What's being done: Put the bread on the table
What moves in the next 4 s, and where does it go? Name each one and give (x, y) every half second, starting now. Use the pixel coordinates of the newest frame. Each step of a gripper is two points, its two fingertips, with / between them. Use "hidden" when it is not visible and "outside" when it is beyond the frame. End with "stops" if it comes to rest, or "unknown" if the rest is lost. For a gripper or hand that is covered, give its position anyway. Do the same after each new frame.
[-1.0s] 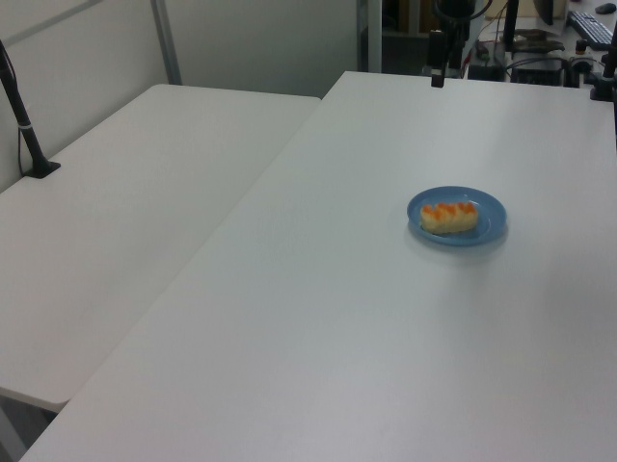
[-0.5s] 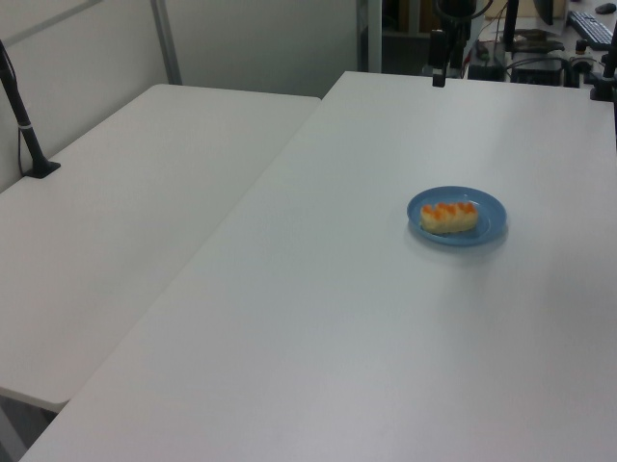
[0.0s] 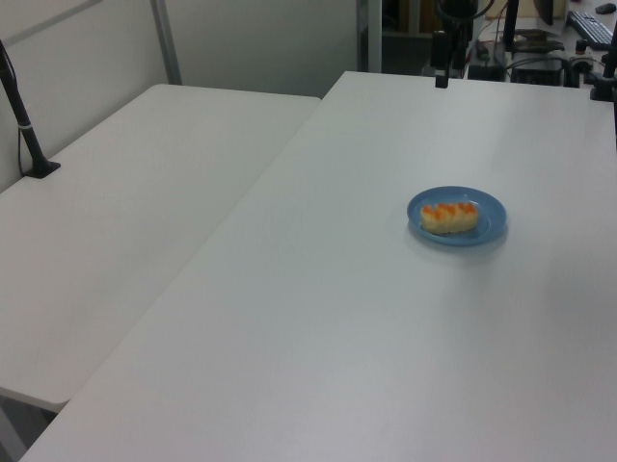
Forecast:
yellow bread with orange top: (449, 218) (449, 218) (449, 218) (449, 218) (448, 218) (436, 180) (405, 144) (361, 173) (351, 212)
gripper: (459, 71)/(443, 89) (462, 76)/(452, 94) (448, 136)/(452, 159) (451, 191)/(459, 216) (448, 209)/(452, 229) (442, 188)/(444, 202) (407, 139)/(406, 151) (366, 171)/(358, 185) (360, 192)/(347, 215)

